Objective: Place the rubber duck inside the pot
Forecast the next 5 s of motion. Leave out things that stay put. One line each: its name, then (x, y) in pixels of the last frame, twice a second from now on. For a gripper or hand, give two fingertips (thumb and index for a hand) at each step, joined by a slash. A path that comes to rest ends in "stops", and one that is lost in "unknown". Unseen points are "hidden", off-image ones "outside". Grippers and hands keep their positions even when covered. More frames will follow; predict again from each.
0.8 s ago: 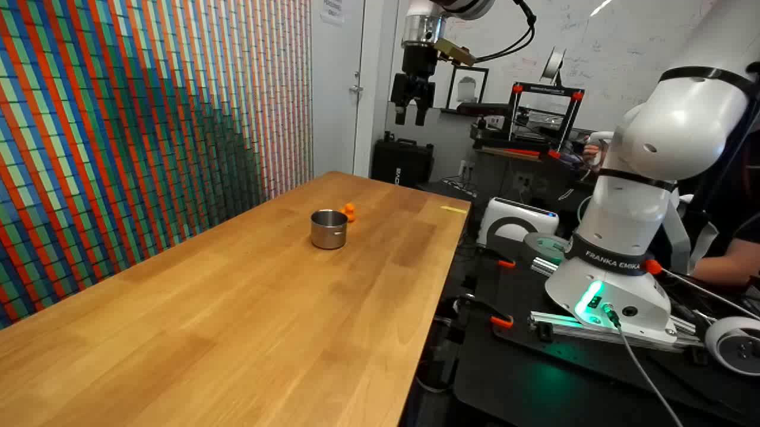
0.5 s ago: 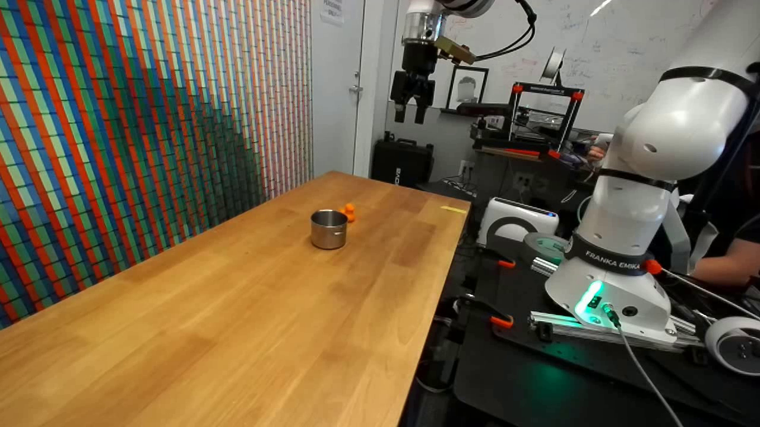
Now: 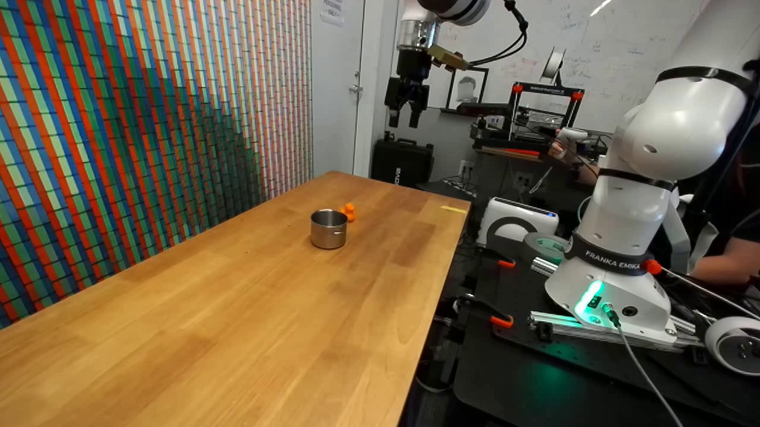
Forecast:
orange rubber duck: (347, 213) (347, 213) (347, 213) (347, 213) (347, 213) (346, 213) (345, 212) (337, 190) (336, 192) hidden hidden
operator's hand holding controller: (560, 141)/(551, 147) (535, 157)/(525, 161) (522, 166)/(511, 170) (514, 173)/(502, 178) (510, 177)/(500, 183) (511, 178)/(500, 184) (522, 165)/(511, 169) (533, 154)/(522, 157) (527, 162)/(516, 168) (524, 159)/(513, 164) (521, 153)/(511, 157)
gripper: (412, 127)/(394, 128) (387, 148)/(369, 152) (375, 180)/(359, 187) (364, 190)/(350, 200) (361, 205)/(349, 215) (352, 214)/(346, 221) (349, 215)/(344, 221) (341, 193)/(335, 197) (343, 194)/(337, 196) (333, 211)/(327, 214) (333, 219)/(324, 224)

